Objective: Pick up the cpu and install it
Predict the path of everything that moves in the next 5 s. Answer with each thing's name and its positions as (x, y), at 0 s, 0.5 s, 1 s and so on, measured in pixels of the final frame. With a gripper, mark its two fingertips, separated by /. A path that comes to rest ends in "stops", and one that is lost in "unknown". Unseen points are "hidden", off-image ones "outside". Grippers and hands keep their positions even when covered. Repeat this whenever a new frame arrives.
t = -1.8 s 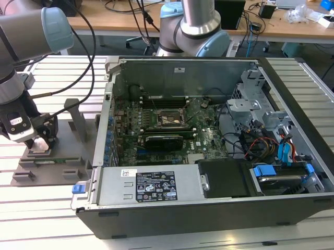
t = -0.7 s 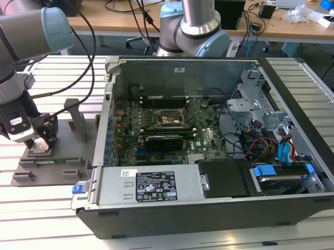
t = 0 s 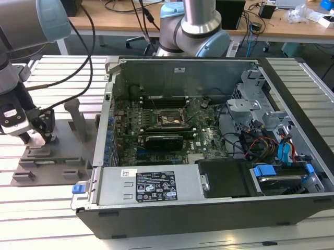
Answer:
silver square CPU: (36, 140) (35, 138) (34, 137) (32, 134) (26, 128) (21, 121) (17, 115) (14, 110) (10, 102) (5, 94) (1, 86)
gripper: (49, 141)/(31, 142) (48, 140)/(29, 141) (46, 138)/(28, 139) (45, 135)/(26, 136) (43, 133)/(24, 134) (35, 121)/(15, 122) (32, 116)/(11, 116) (29, 111)/(7, 112) (24, 103)/(1, 104) (19, 95)/outside (15, 89)/outside

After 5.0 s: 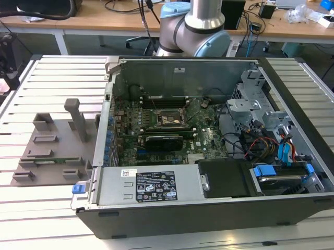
silver square CPU: (1, 86) (2, 86) (9, 87) (20, 87) (31, 87) (44, 86) (58, 85) (72, 84) (86, 83) (98, 82) (108, 82)
gripper: (15, 89)/outside (15, 89)/outside (23, 89)/outside (36, 89)/(12, 89) (48, 89)/(25, 89) (59, 88)/(36, 89) (75, 87)/(52, 88) (88, 86)/(65, 87) (99, 86)/(77, 86) (110, 85)/(88, 85) (121, 84)/(99, 84)

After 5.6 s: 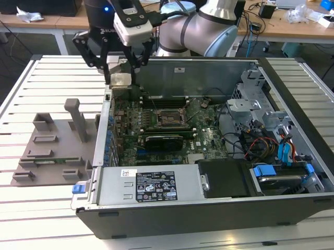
silver square CPU: (121, 81) (132, 81) (142, 80) (153, 80) (158, 81) (163, 83) (166, 85) (168, 87) (169, 88) stops
gripper: (133, 83)/(111, 83) (142, 82)/(121, 83) (154, 82)/(133, 82) (163, 82)/(142, 82) (170, 83)/(149, 83) (173, 84)/(153, 84) (175, 86)/(155, 87) (176, 89)/(157, 89) (178, 89)/(159, 89) stops

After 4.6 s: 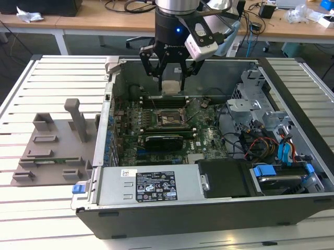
silver square CPU: (171, 88) (171, 88) (171, 89) (171, 89) (171, 89) (172, 90) (172, 92) (172, 93) (173, 94) (173, 94) (174, 97)
gripper: (180, 89)/(161, 90) (180, 90)/(161, 90) (180, 90)/(161, 90) (180, 90)/(161, 91) (180, 91)/(161, 91) (180, 92)/(162, 92) (181, 93)/(162, 93) (181, 95)/(163, 95) (181, 95)/(163, 95) (181, 96)/(164, 96) (181, 99)/(164, 99)

